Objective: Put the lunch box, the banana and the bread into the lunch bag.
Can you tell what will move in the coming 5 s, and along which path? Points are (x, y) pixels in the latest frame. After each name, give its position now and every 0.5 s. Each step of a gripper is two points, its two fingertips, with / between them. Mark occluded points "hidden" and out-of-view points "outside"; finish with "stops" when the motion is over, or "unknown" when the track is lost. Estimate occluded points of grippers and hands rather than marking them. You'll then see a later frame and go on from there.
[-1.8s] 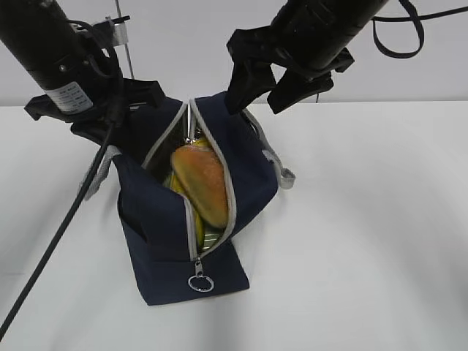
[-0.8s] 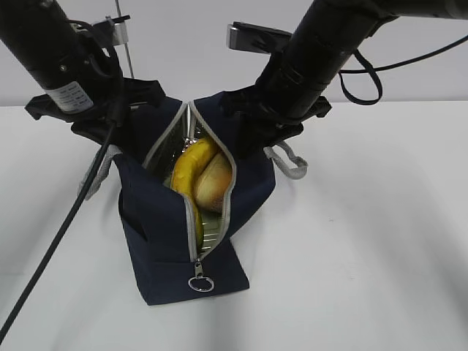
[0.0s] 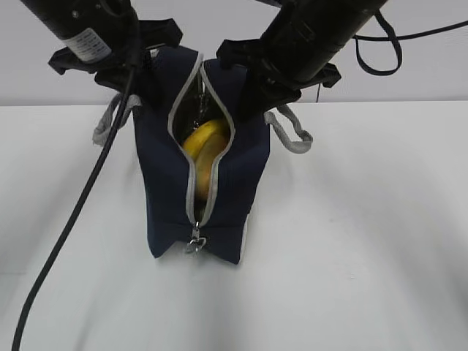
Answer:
navy lunch bag with grey zipper: (200, 154) (238, 155) (246, 164) (247, 172) (252, 173) stops
golden bread roll: (209, 166) (245, 162) (253, 161) hidden hidden hidden hidden hidden hidden hidden hidden
yellow banana: (197, 159) (235, 159) (242, 159) (244, 165) (248, 163) stops
robot's left gripper: (163, 101)/(163, 101) (205, 108)/(205, 108) (212, 114)/(212, 114) (190, 118)/(216, 117) (165, 72)/(200, 70) (135, 82)/(172, 81) (97, 106)/(132, 112) (98, 114)/(131, 123) (99, 114)/(130, 123) (97, 116)/(128, 124) (95, 117)/(126, 126)
robot's right gripper: (242, 113)/(242, 113) (271, 101)/(271, 101) (273, 109)/(273, 109) (252, 106)/(284, 107) (258, 64)/(298, 69) (303, 93)/(345, 92) (329, 197)/(358, 182) (318, 308)/(331, 282) (301, 298)/(315, 276) (275, 318)/(283, 291) (261, 302)/(269, 279)

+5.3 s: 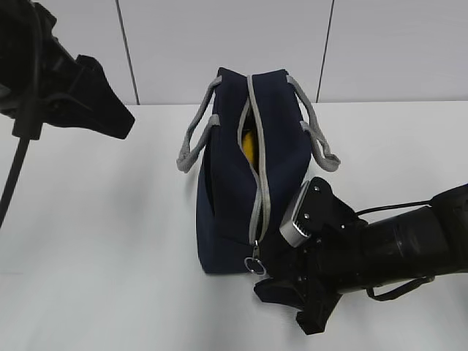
navy lunch bag with grey zipper: (252, 173) (252, 173) (252, 173) (253, 173) (252, 172) (252, 171) (250, 167) (250, 163) (248, 160) (244, 157) (244, 157)
robot's left gripper: (94, 117)/(125, 126) (93, 117)/(124, 127) (92, 117)/(123, 127) (92, 117)/(123, 128) (92, 118)/(122, 128) (92, 118)/(122, 128) (92, 118)/(122, 128) (92, 118)/(122, 127) (92, 118)/(122, 127) (94, 118)/(123, 128) (159, 144)/(183, 152)
robot's right gripper: (258, 295)/(265, 276) (257, 284)/(261, 273) (259, 278)/(259, 278) (265, 280)/(265, 280) (271, 266)/(271, 266) (273, 243)/(273, 243) (262, 219)/(262, 219) (255, 196)/(255, 196) (249, 160)/(249, 160) (246, 116)/(246, 116) (248, 114)/(248, 114)

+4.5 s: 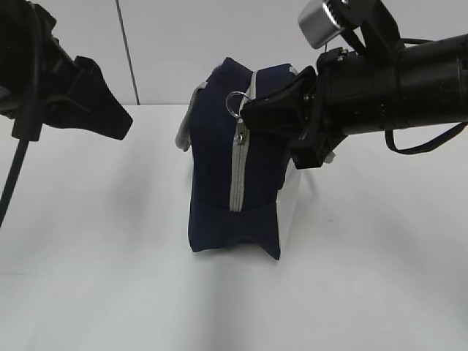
navy lunch bag with grey zipper: (244, 156) (244, 157) (244, 158) (244, 158) (244, 158) (244, 158) (247, 159) (247, 160) (248, 162) stops
robot's left gripper: (94, 119)/(124, 129) (160, 144)/(185, 152) (186, 146)/(209, 155) (193, 152)/(216, 162) (205, 154)/(217, 159) (219, 159)/(219, 159) (221, 159)/(222, 160) (220, 163)/(221, 163) (220, 163)/(221, 163) (222, 165)/(223, 165) (223, 168)/(223, 168)
robot's right gripper: (246, 115)/(246, 115) (248, 114)/(248, 114) (247, 113)/(247, 113) (246, 114)/(246, 114) (246, 114)/(246, 114) (243, 111)/(243, 111) (240, 89)/(240, 89) (238, 88)/(238, 88) (242, 74)/(242, 74) (242, 59)/(242, 59) (260, 50)/(260, 50)

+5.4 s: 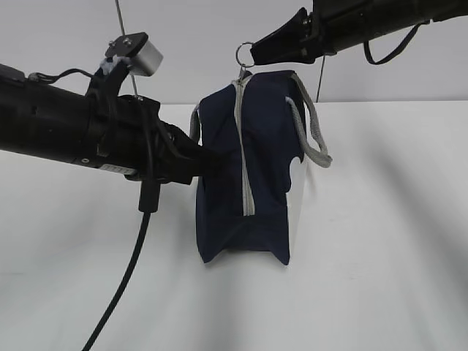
navy lunch bag with grey zipper: (250, 165) (250, 165) (252, 169) (253, 174) (252, 179) (251, 183) (248, 188) (246, 193) stops
robot's left gripper: (224, 169)/(225, 170) (225, 171)/(226, 171) (230, 179)/(230, 180) (233, 192)/(234, 192) (232, 199)/(233, 199) (206, 185)/(214, 186) (161, 124)/(177, 105) (179, 91)/(193, 64) (197, 102)/(211, 77) (213, 111)/(227, 89) (215, 101)/(221, 93)
robot's right gripper: (260, 52)/(260, 52) (252, 59)/(252, 59) (255, 53)/(255, 53) (266, 42)/(266, 42) (258, 54)/(258, 54) (254, 62)/(254, 62) (250, 71)/(250, 71) stops

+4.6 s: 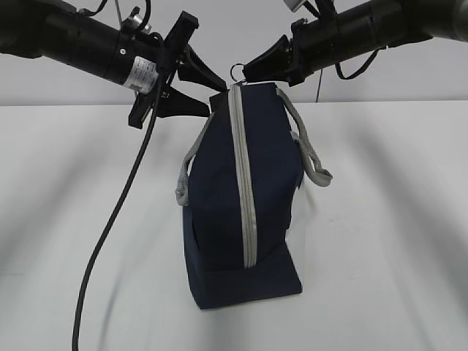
robot's left gripper: (213, 111)/(226, 91) (216, 101)/(221, 93) (223, 105)/(229, 95) (222, 112)/(230, 101) (229, 99)/(229, 98) (214, 100)/(215, 100) (210, 101)/(210, 101) (208, 102)/(209, 102) (207, 102)/(208, 101) (212, 103)/(212, 102) (204, 107)/(212, 100)
robot's right gripper: (250, 74)/(250, 74) (250, 74)/(250, 74) (250, 73)/(250, 73) (250, 73)/(250, 73) (249, 76)/(249, 76) (251, 80)/(251, 80) (248, 79)/(248, 79) (244, 74)/(244, 74) (240, 86)/(240, 86) (243, 107)/(243, 107) (244, 106)/(246, 102)

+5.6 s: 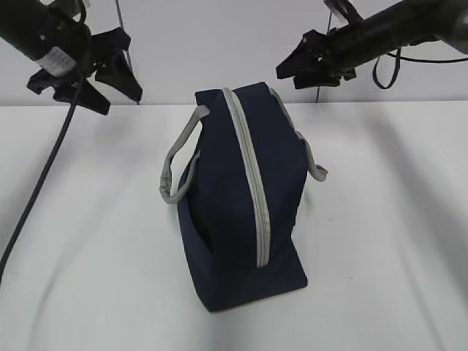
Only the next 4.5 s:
robot's left gripper: (112, 110)/(137, 99) (54, 112)/(87, 107) outside/(21, 146) outside outside stops
robot's right gripper: (280, 75)/(294, 84) (308, 58)/(334, 63) (343, 73)/(378, 73) (465, 156)/outside outside stops

